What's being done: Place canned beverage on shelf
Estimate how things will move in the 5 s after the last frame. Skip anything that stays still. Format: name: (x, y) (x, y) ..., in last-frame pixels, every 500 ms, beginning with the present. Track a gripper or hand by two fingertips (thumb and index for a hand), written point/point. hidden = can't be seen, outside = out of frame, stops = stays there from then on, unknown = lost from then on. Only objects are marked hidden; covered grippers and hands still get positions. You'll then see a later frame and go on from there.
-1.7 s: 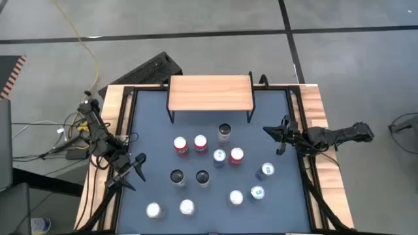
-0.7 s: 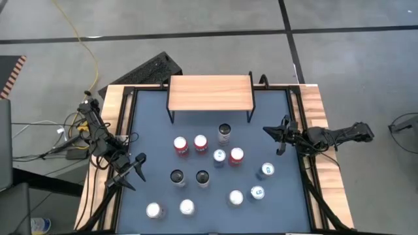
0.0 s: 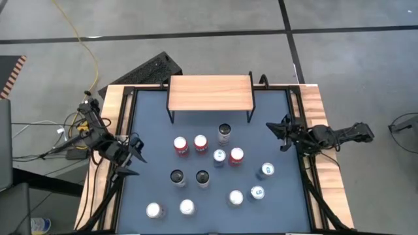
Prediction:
robot's left gripper: (146, 162)/(139, 174) (137, 132)/(134, 144) (126, 136)/(118, 147) (133, 132)/(127, 143) (137, 133)/(131, 145) (140, 131)/(134, 143) (142, 125)/(139, 135) stops
robot's right gripper: (267, 124)/(267, 124) (274, 112)/(275, 111) (270, 128)/(271, 119) (270, 145)/(272, 134) (269, 169)/(273, 158) (281, 171)/(285, 161) (273, 168)/(278, 158) (267, 170)/(276, 158) (264, 174)/(274, 163) stops

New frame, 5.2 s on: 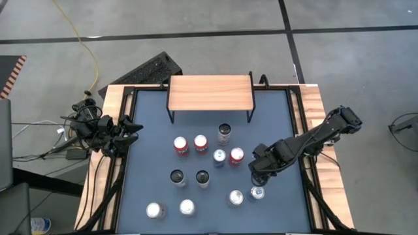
blue beverage can: hidden hidden hidden hidden hidden (248, 125) (238, 102) (229, 93) (222, 83) (226, 87) (233, 92)
robot's right gripper: (262, 173)/(272, 164) (263, 176)/(272, 166) (263, 175)/(269, 169) (261, 175)/(267, 169) (260, 162)/(265, 155) (254, 135)/(258, 127) (242, 103)/(246, 95) (232, 94)/(234, 85) (227, 81)/(228, 72) (232, 91)/(233, 82) (237, 94)/(238, 86)

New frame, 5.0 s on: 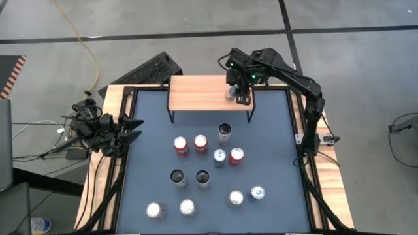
robot's right gripper: (237, 94)/(238, 86) (237, 94)/(238, 85) (237, 94)/(239, 85) (237, 93)/(239, 85) (236, 96)/(237, 86) (236, 95)/(237, 86) (236, 95)/(238, 84) (236, 95)/(238, 84) (236, 95)/(238, 82) (234, 92)/(237, 79) (244, 81)/(250, 67)

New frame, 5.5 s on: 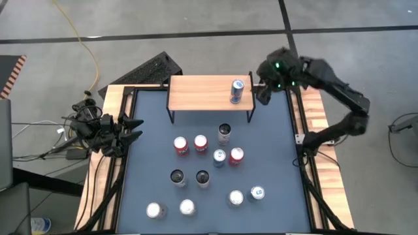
blue beverage can: (236, 92) (236, 92) (236, 92) (236, 92) (236, 92) (236, 92) (236, 92) (236, 92) (236, 91) (231, 89) (202, 84)
robot's right gripper: (251, 89)/(258, 76) (249, 97)/(256, 86) (241, 99)/(249, 87) (242, 97)/(252, 84) (239, 99)/(249, 86) (236, 96)/(245, 84) (231, 93)/(241, 82) (229, 92)/(237, 84) (229, 91)/(235, 85) (223, 89)/(228, 82) (195, 86)/(198, 78)

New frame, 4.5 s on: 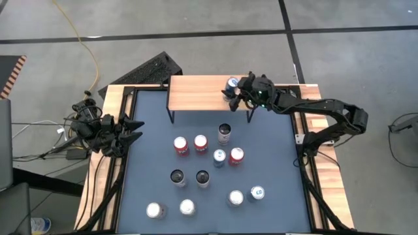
blue beverage can: (231, 89) (202, 84) (194, 86) (186, 89) (184, 90) (184, 91) (184, 91) (185, 89) (186, 86) (186, 83) (186, 82)
human hand: outside outside outside outside outside (192, 234)/(195, 229) (192, 234)/(196, 228) (194, 233)/(199, 225) (195, 231)/(200, 223) (194, 230)/(199, 221) (196, 227)/(202, 218)
robot's right gripper: (223, 89)/(228, 82) (195, 86)/(198, 78) (178, 90)/(180, 82) (178, 92)/(179, 84) (178, 93)/(179, 85) (179, 94)/(179, 86) (179, 94)/(180, 84) (182, 89)/(184, 79) (181, 90)/(183, 80) (181, 81)/(184, 72) (180, 83)/(184, 72)

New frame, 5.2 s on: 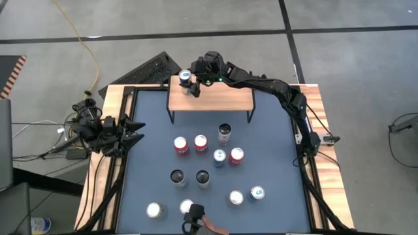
human hand: (197, 225)/(203, 217) (204, 229)/(211, 221) outside outside outside outside outside outside outside outside outside
robot's left gripper: (145, 124)/(144, 135) (145, 124)/(144, 135) (145, 124)/(144, 135) (145, 125)/(144, 135) (145, 123)/(144, 134) (152, 124)/(152, 125) (174, 115)/(174, 115) (184, 105)/(184, 105) (191, 94)/(191, 94) (190, 89)/(190, 89) (189, 87)/(189, 87)
robot's right gripper: (181, 83)/(185, 71) (187, 86)/(191, 74) (199, 94)/(201, 84) (191, 94)/(191, 94) (190, 90)/(190, 90) (216, 87)/(216, 87) (251, 91)/(251, 91) (271, 102)/(271, 102) (268, 109)/(268, 109) stops

